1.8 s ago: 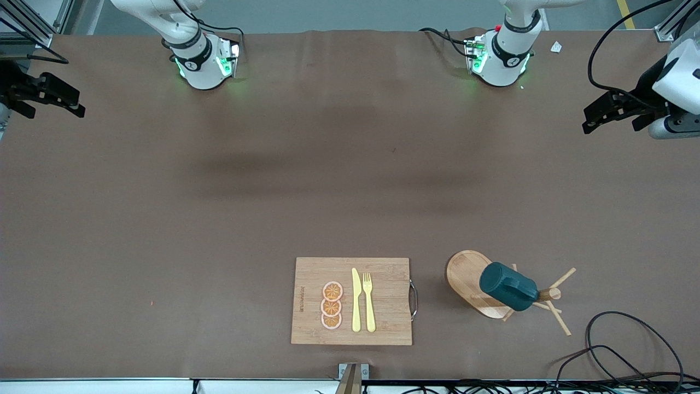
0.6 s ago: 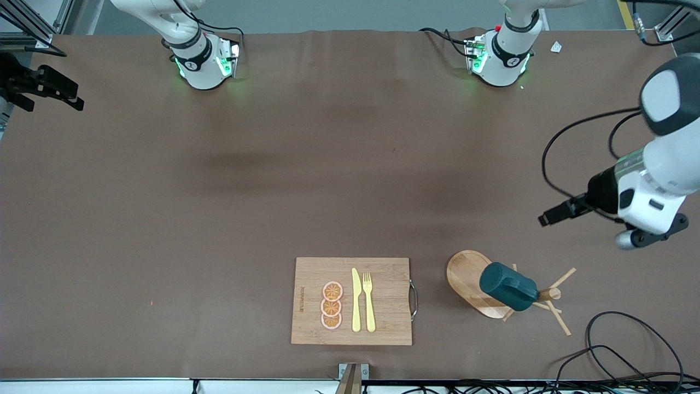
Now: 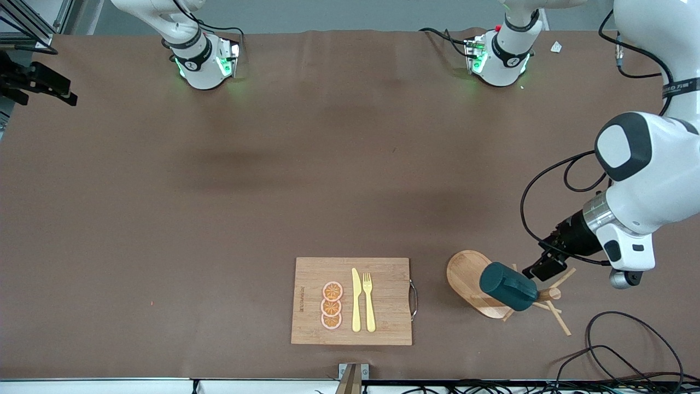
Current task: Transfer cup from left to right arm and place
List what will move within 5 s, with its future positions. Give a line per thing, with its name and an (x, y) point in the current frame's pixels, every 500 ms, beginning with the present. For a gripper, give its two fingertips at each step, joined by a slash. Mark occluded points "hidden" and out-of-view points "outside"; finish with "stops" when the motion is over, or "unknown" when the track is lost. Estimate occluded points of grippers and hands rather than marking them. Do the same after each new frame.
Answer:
dark teal cup: (509, 286) (509, 286) (509, 286) (508, 287) (507, 287) (497, 287) (452, 272) (405, 249) (365, 227) (325, 205) (317, 194)
robot's left gripper: (527, 273)/(542, 247) (514, 298)/(522, 269) (510, 300)/(516, 270) (507, 302)/(509, 270) (504, 301)/(506, 272) (502, 301)/(503, 274) (438, 279)/(452, 257) (385, 251)/(408, 235) (334, 219)/(358, 208) (309, 202)/(335, 198) (306, 196)/(331, 194)
robot's right gripper: (30, 101)/(75, 102) (14, 94)/(61, 96) (28, 95)/(75, 94) (5, 64)/(57, 61) outside/(21, 96) (4, 101)/(56, 101) (15, 109)/(62, 108) (17, 109)/(67, 107) (17, 108)/(67, 107) (8, 106)/(58, 105) (9, 108)/(59, 107)

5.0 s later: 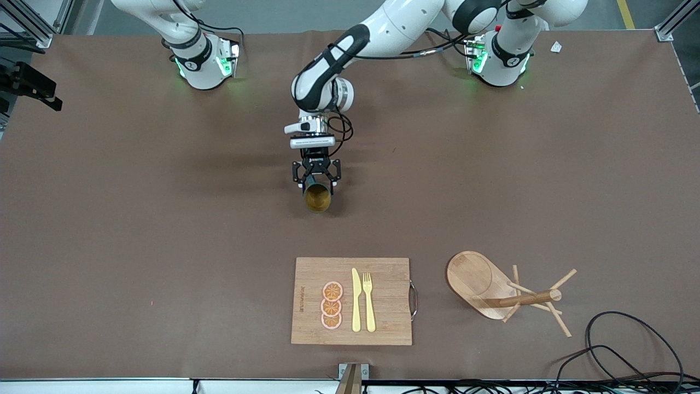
robot's left gripper: (306, 196)/(331, 194) (303, 188)/(329, 189) (301, 176)/(328, 175) (299, 149)/(325, 143) (304, 124)/(330, 111) (346, 144)/(371, 123) (418, 179)/(448, 154) (497, 210)/(532, 187) (544, 215)/(583, 197) (579, 183)/(623, 173) (589, 137)/(634, 133)
robot's right gripper: (9, 108)/(59, 107) (26, 128)/(73, 126) (77, 132)/(118, 137) (156, 148)/(190, 161) (188, 165)/(221, 176) (216, 170)/(249, 178) (248, 176)/(280, 181) (268, 180)/(299, 183) (281, 181)/(306, 182) (291, 189)/(309, 189) (299, 190)/(301, 190)

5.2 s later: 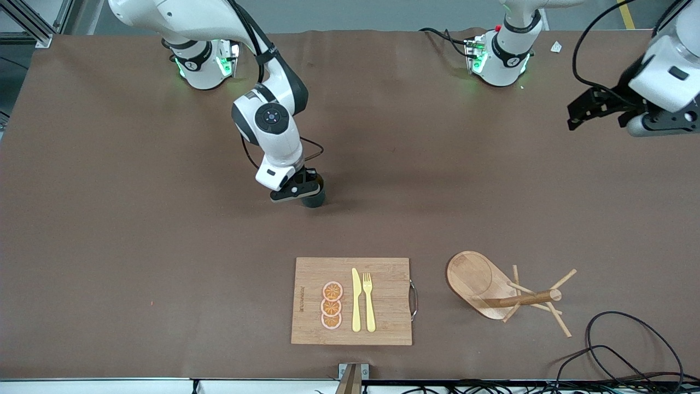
dark teal cup: (312, 189) (277, 197) (230, 198) (177, 197) (163, 192) (157, 188) (161, 188) stops
robot's left gripper: (571, 126)/(617, 123) (579, 124)/(625, 120) (578, 126)/(624, 126) (579, 128)/(625, 127) (582, 129)/(628, 128) stops
robot's right gripper: (297, 192)/(298, 192) (265, 204)/(267, 203) (218, 208)/(219, 207) (170, 207)/(170, 206) (158, 202)/(158, 200) (149, 198)/(149, 197) (155, 199)/(155, 197) (160, 206)/(163, 194) (136, 215)/(148, 186) (107, 208)/(131, 181) (89, 205)/(120, 183)

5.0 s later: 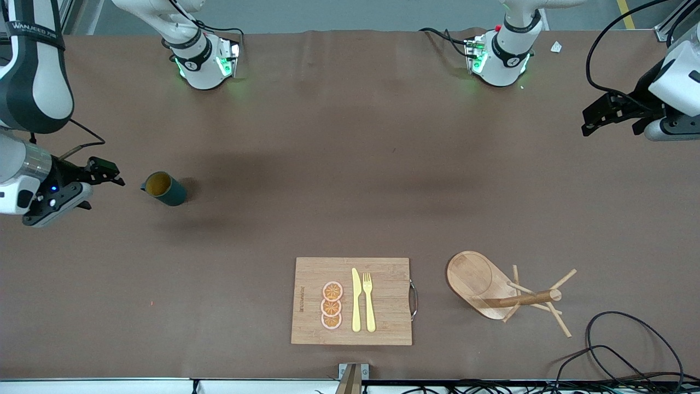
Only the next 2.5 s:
robot's right gripper: (89, 205)/(120, 183) (64, 173)/(101, 166) (53, 141)/(96, 144) (51, 139)/(95, 141) (48, 138)/(93, 140) (29, 129)/(74, 133)

